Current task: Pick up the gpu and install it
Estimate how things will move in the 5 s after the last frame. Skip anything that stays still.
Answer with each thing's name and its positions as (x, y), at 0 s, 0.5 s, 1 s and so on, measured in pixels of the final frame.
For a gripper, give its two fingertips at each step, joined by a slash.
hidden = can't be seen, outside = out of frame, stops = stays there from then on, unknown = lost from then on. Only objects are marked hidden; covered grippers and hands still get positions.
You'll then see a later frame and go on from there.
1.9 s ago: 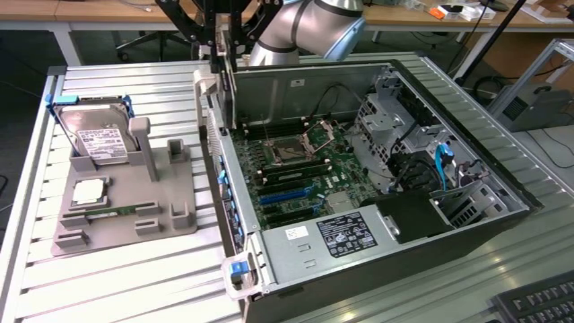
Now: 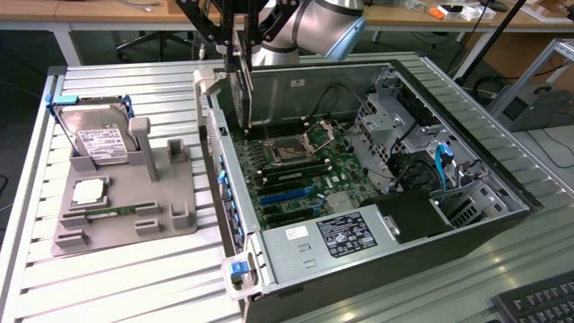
graphics card: (241, 81) (247, 80) (251, 80) (254, 80) (257, 80) (259, 80) (261, 80) (263, 80) (265, 80) stops
gripper: (267, 66)/(255, 67) (271, 66)/(259, 67) (275, 66)/(263, 67) (278, 66)/(266, 66) (280, 66)/(268, 67) (282, 66)/(271, 67) (284, 66)/(272, 67) (286, 66)/(274, 67) stops

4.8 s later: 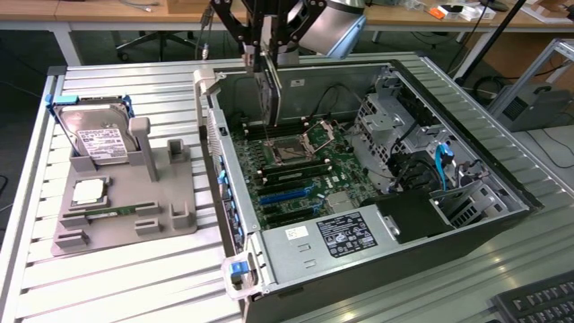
graphics card: (268, 80) (270, 80) (272, 80) (274, 80) (276, 80) (283, 79) (292, 78) (294, 78) (296, 78) stops
gripper: (290, 66)/(278, 67) (291, 66)/(280, 67) (293, 66)/(282, 67) (295, 66)/(284, 67) (296, 66)/(285, 67) (303, 66)/(292, 67) (312, 66)/(301, 67) (314, 66)/(303, 67) stops

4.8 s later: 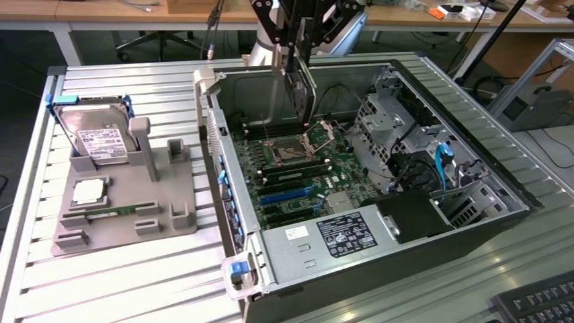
graphics card: (300, 78) (300, 78) (301, 78) (303, 78) (304, 78) (306, 79) (307, 79) stops
gripper: (318, 66)/(307, 67) (318, 67)/(308, 67) (319, 67)/(308, 67) (321, 67)/(310, 67) (323, 67)/(312, 67) (324, 67)/(313, 67) (326, 67)/(316, 67) stops

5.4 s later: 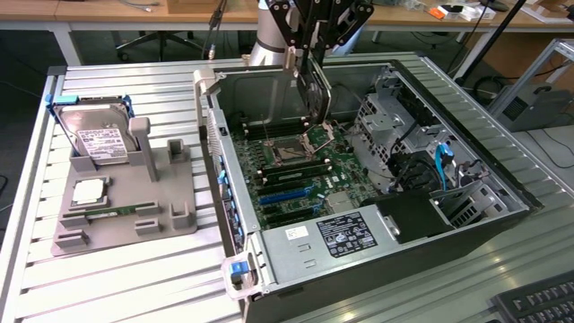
graphics card: (312, 79) (313, 79) (314, 79) (315, 79) (315, 79) (316, 79) (316, 79) (318, 80) (323, 82) stops
gripper: (330, 68)/(320, 68) (331, 68)/(320, 68) (331, 68)/(321, 69) (332, 68)/(321, 69) (332, 68)/(322, 69) (333, 68)/(322, 69) (334, 68)/(323, 69) (337, 69)/(326, 69) (340, 70)/(330, 71) stops

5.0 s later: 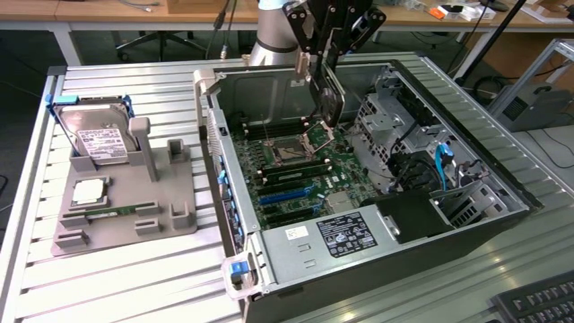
graphics card: (326, 84) (327, 85) (329, 86) (333, 86) (337, 86) (344, 86) (350, 86) (355, 87) (358, 88) stops
gripper: (342, 73)/(332, 73) (344, 74)/(334, 74) (347, 75)/(336, 75) (350, 75)/(341, 76) (355, 76)/(346, 76) (361, 76)/(351, 77) (368, 77)/(358, 78) (372, 77)/(363, 78) (379, 78)/(370, 79) stops

